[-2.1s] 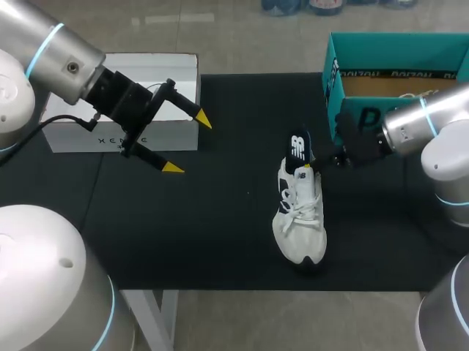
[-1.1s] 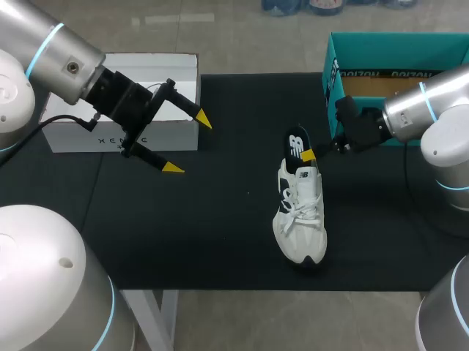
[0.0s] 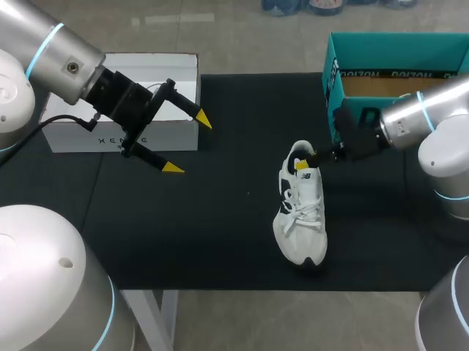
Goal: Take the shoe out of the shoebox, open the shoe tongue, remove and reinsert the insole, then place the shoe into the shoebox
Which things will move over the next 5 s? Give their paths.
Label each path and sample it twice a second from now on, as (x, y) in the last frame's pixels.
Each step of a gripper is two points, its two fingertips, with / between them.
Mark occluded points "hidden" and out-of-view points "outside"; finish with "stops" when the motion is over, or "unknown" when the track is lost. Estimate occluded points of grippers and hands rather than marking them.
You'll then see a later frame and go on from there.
robot's right gripper: (297, 170)/(304, 165) (299, 171)/(303, 169) (301, 180)/(302, 180) (299, 163)/(313, 159) (303, 159)/(329, 154) (292, 163)/(318, 157) (308, 161)/(309, 161) (300, 183)/(301, 183) (300, 174)/(300, 174) (303, 183)/(303, 183) (300, 173)/(300, 173)

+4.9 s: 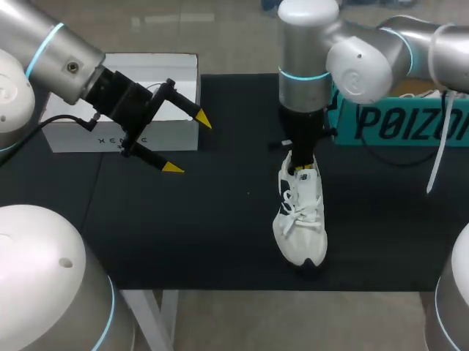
robot's right gripper: (301, 174)/(302, 174) (305, 180)/(305, 180) (297, 188)/(309, 187) (284, 181)/(319, 178) (282, 164)/(319, 159) (281, 186)/(311, 167) (292, 191)/(306, 161) (304, 174)/(311, 143) (301, 164)/(303, 136) (301, 166)/(304, 139) (298, 159)/(300, 133)

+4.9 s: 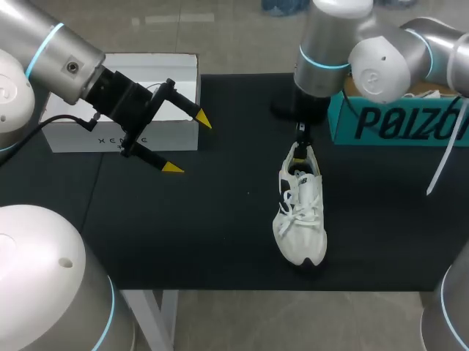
white sneaker: (300, 205) (300, 205) (300, 204) (313, 169) (325, 133) (337, 110) (350, 78) (367, 44) (377, 30) (390, 28) (404, 33)
black insole: (300, 214) (300, 214) (300, 212) (313, 176) (325, 140) (337, 117) (351, 85) (368, 52) (374, 40) hidden hidden
robot's right gripper: (298, 161)/(300, 135) (300, 160)/(302, 135) (304, 155)/(305, 141) (304, 143)/(304, 141) (331, 84)/(332, 82) (355, 45)/(357, 42) (375, 22)/(377, 19) (425, 4)/(428, 3) (431, 1)/(434, 0) (459, 4)/(462, 5) (461, 36)/(464, 37)

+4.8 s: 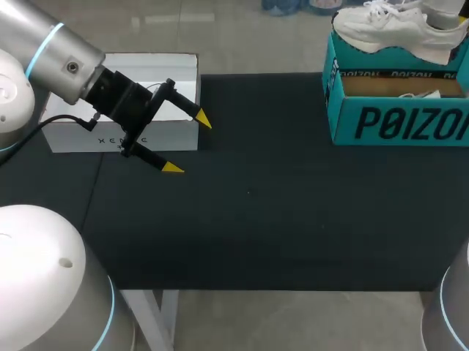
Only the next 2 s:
white sneaker: (402, 29) (406, 40) (410, 50) (410, 57) (411, 65)
black insole: hidden hidden (408, 58) (408, 65) (409, 72)
robot's right gripper: (463, 28)/(466, 29) (467, 39)/outside (468, 39)/outside outside (465, 54)/(467, 54)

